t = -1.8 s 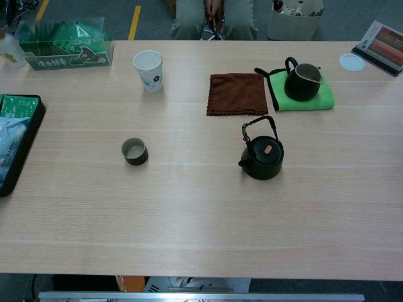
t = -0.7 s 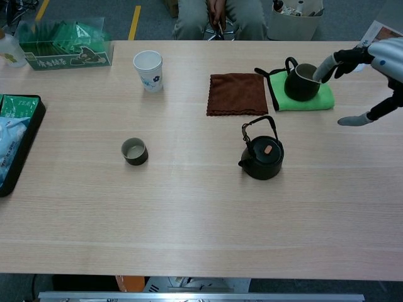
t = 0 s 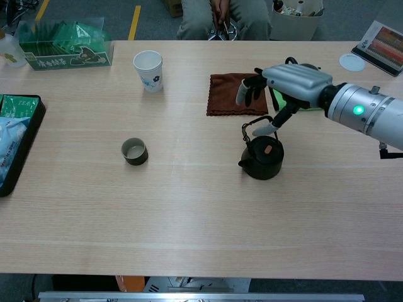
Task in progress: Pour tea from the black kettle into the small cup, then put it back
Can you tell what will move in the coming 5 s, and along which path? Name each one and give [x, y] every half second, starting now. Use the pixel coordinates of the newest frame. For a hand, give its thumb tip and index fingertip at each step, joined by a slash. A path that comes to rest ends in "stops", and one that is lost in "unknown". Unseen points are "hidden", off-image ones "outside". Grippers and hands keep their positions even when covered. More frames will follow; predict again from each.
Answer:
black kettle: [262, 155] [262, 155] [262, 155] [264, 157] [264, 158] [264, 158] [264, 158] [268, 161] [277, 175] [268, 149] [280, 130]
right robot hand: [254, 133]/[238, 103] [251, 148]/[236, 119] [258, 156]/[242, 126] [279, 172]/[260, 138] [291, 179]/[275, 149] [290, 190]/[273, 161] [293, 202]/[276, 174] [289, 196]/[285, 173] [277, 177]/[293, 160] [273, 159]/[291, 140] [266, 132]/[303, 113]

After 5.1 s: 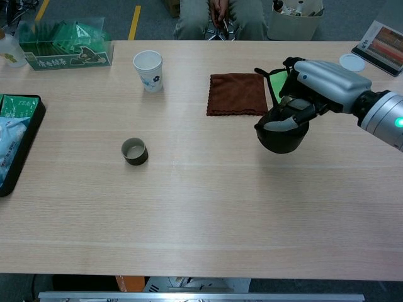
black kettle: [283, 126] [283, 125] [296, 120] [303, 111] [312, 98] [316, 97] [320, 97] [325, 96] [328, 96] [331, 95] [335, 93]
small dark teacup: [135, 152] [135, 152] [135, 152] [135, 152] [135, 152] [135, 152] [135, 152] [135, 152] [134, 153] [144, 148] [162, 146]
left robot hand: outside outside outside outside [40, 143]/[59, 102] [91, 152]/[109, 121] [117, 159]/[133, 131] [127, 162]/[143, 136] [127, 163]/[140, 140] [137, 159]/[149, 136] [155, 156]/[167, 133]
right robot hand: [265, 126]/[305, 108] [273, 105]/[313, 101] [283, 97]/[323, 96] [292, 90]/[332, 88] [302, 76]/[344, 74] [306, 75]/[348, 72] [310, 75]/[352, 72] [315, 74]/[358, 71] [319, 74]/[361, 71] [322, 72]/[364, 70] [326, 70]/[369, 67]

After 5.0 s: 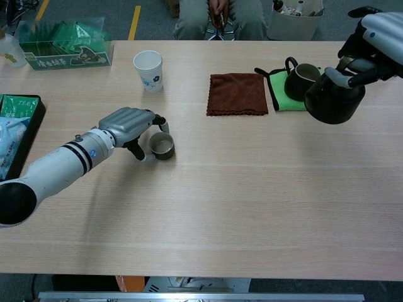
black kettle: [335, 93] [339, 92] [333, 92] [308, 95] [282, 102] [245, 109] [213, 113] [196, 112] [187, 114] [184, 112] [185, 111]
left robot hand: [155, 156]/[167, 133] [158, 156]/[170, 133] [150, 149]/[167, 110] [106, 124]/[119, 76] [44, 118]/[48, 60] [23, 127]/[25, 64] [10, 133]/[10, 67] outside outside outside outside
right robot hand: [326, 70]/[369, 67] [330, 69]/[373, 66] [324, 69]/[367, 66] [296, 75]/[337, 70] [268, 83]/[304, 77] [227, 92]/[257, 87] [191, 100]/[215, 93] [169, 104]/[189, 97] [158, 112]/[174, 103] [156, 114]/[170, 105] [157, 113]/[171, 104]

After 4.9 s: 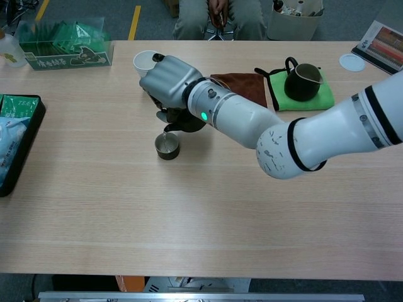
black kettle: [184, 111] [185, 110] [186, 109] [189, 112] [194, 116] [225, 120] [251, 129] [255, 137] [256, 140] [254, 140] [252, 140]
left robot hand: outside outside outside outside outside outside outside [7, 138]/[6, 76] [9, 140]/[8, 78] [11, 141]/[11, 79] [12, 142]/[13, 81]
right robot hand: [157, 113]/[171, 104] [158, 112]/[171, 103] [159, 112]/[173, 103] [161, 112]/[176, 103] [167, 106]/[188, 100] [204, 108]/[228, 101] [232, 118]/[258, 112] [238, 127]/[262, 123] [241, 130]/[265, 126] [237, 143]/[262, 127] [237, 147]/[257, 132]

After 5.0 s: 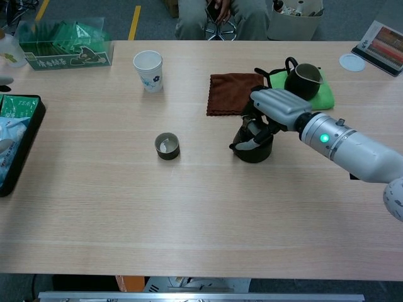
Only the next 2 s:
right robot hand: [237, 147]/[257, 132] [238, 147]/[243, 128] [239, 150]/[238, 123] [286, 131]/[273, 78] [323, 115]/[301, 43]

